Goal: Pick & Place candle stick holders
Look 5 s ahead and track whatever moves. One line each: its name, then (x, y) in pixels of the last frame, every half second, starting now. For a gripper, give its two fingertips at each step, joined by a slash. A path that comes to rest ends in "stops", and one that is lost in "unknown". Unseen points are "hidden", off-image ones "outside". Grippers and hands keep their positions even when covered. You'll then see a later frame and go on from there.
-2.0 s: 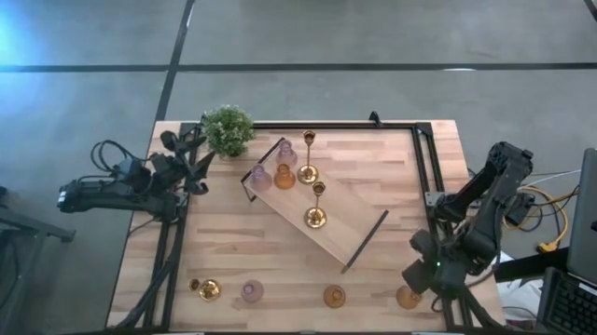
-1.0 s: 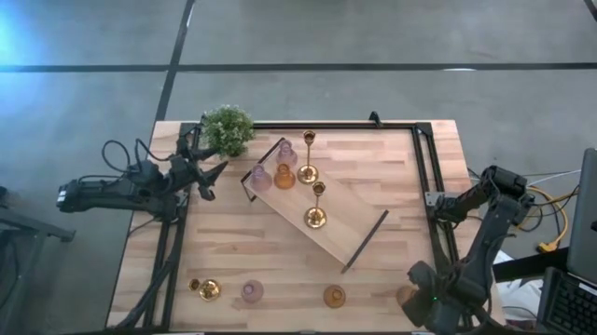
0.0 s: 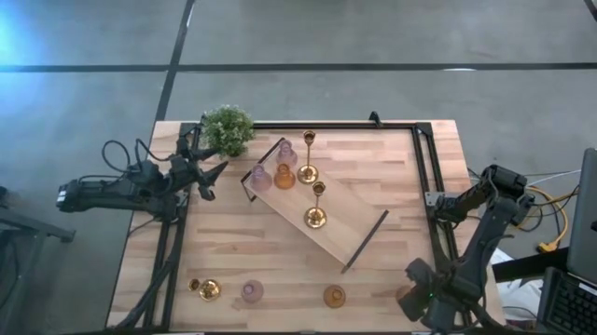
amber glass candle holder: (409, 297) (408, 278) (407, 259) (387, 223) (373, 209) (364, 203) (368, 208) stops
robot's right gripper: (417, 295)/(421, 292) (423, 294)/(423, 293) (426, 273)/(427, 272) (397, 220)/(398, 219) (378, 195)/(378, 195) (373, 198)/(373, 197) (375, 203)/(375, 203) stops

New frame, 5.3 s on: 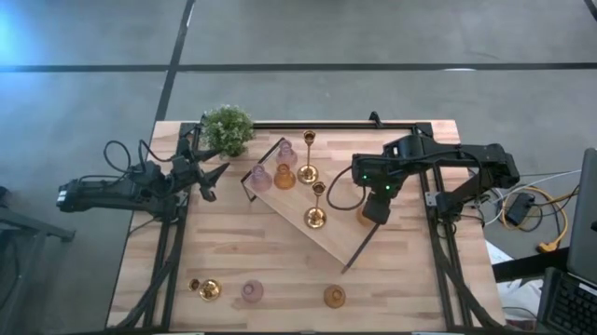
robot's left gripper: (227, 150)/(233, 164) (227, 150)/(234, 164) (227, 150)/(234, 164) (227, 150)/(234, 164) (227, 151)/(233, 163) (235, 192)/(229, 209) (250, 226)/(241, 241) (251, 251)/(244, 266) (255, 269)/(248, 283) (256, 277)/(250, 291) (258, 279)/(252, 292)
robot's right gripper: (372, 207)/(374, 203) (372, 207)/(375, 199) (373, 202)/(376, 194) (380, 201)/(381, 194) (383, 214)/(384, 206) (384, 213)/(385, 206) (387, 208)/(387, 204) stops

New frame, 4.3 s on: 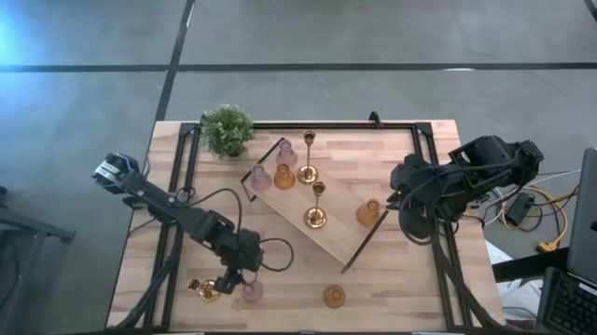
pink glass candle holder: (252, 291) (250, 284) (247, 277) (245, 270) (263, 245) (277, 234) (290, 229) (295, 232) (296, 238) (297, 244) (299, 251)
robot's left gripper: (256, 275)/(249, 288) (257, 278)/(251, 292) (255, 285)/(253, 288) (252, 274)/(251, 276) (260, 241)/(260, 243) (268, 226)/(268, 228) (279, 224)/(279, 226) (282, 225)/(282, 227) (284, 224)/(284, 227) (285, 244)/(284, 246) (286, 250)/(286, 253)
robot's right gripper: (387, 208)/(387, 203) (389, 207)/(389, 202) (389, 207)/(390, 202) (389, 206)/(390, 202) (378, 224)/(378, 220) (345, 232)/(346, 229) (322, 241)/(323, 238) (303, 241)/(305, 235) (295, 244)/(298, 233) (286, 250)/(289, 237) (285, 249)/(287, 239)

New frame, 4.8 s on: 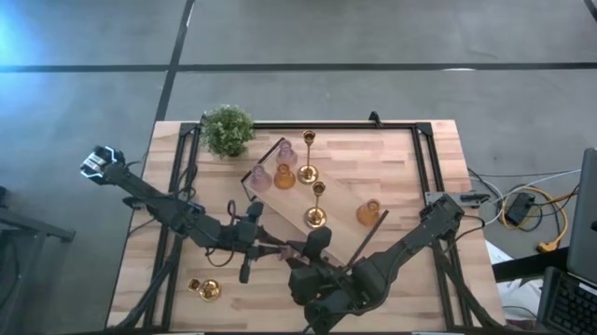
pink glass candle holder: (298, 248) (301, 254) (305, 260) (320, 255) (342, 242) (356, 232) (356, 225) (350, 219) (347, 217) stops
robot's left gripper: (286, 249)/(286, 252) (286, 251)/(286, 254) (284, 259)/(282, 265) (279, 261)/(276, 267) (265, 243)/(263, 250) (251, 233)/(250, 239) (249, 231)/(247, 238) stops
robot's right gripper: (284, 250)/(287, 238) (285, 250)/(287, 242) (290, 261)/(291, 254) (315, 263)/(318, 256) (334, 252)/(339, 246) (359, 222)/(363, 217) (356, 223)/(360, 217) (348, 215)/(353, 210) (345, 212)/(349, 208) stops

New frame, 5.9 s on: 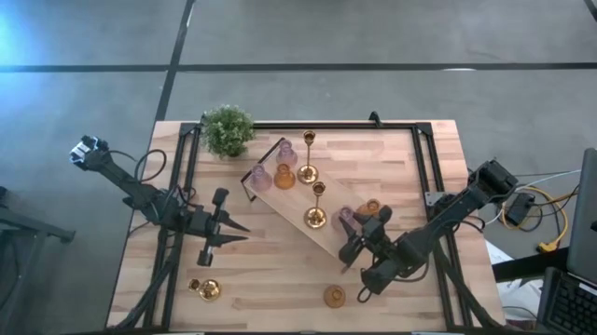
robot's right gripper: (339, 216)/(345, 210) (336, 218)/(344, 210) (337, 218)/(345, 210) (338, 217)/(347, 209) (340, 216)/(348, 208) (340, 220)/(348, 211) (341, 218)/(350, 208) (337, 233)/(345, 219) (325, 304)/(323, 292) (336, 323)/(336, 312) (338, 314)/(338, 304)

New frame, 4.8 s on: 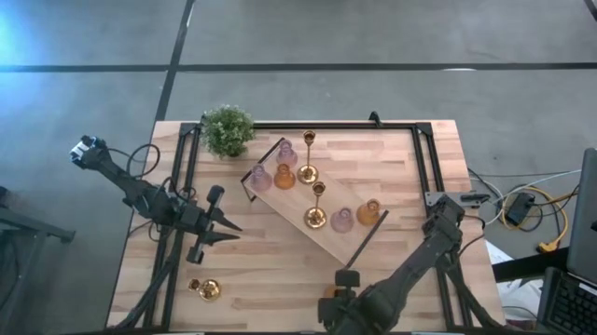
amber glass candle holder: (335, 297) hidden hidden hidden hidden (325, 258) (328, 253) (342, 246) (349, 242) stops
robot's right gripper: (334, 315)/(334, 306) (337, 310)/(337, 300) (338, 306)/(338, 297) (337, 306)/(337, 305) (329, 289)/(329, 288) (333, 257)/(333, 256) (334, 251)/(334, 250) (355, 240)/(355, 239) (360, 238)/(360, 237) (356, 240)/(356, 240) (354, 241)/(354, 241)

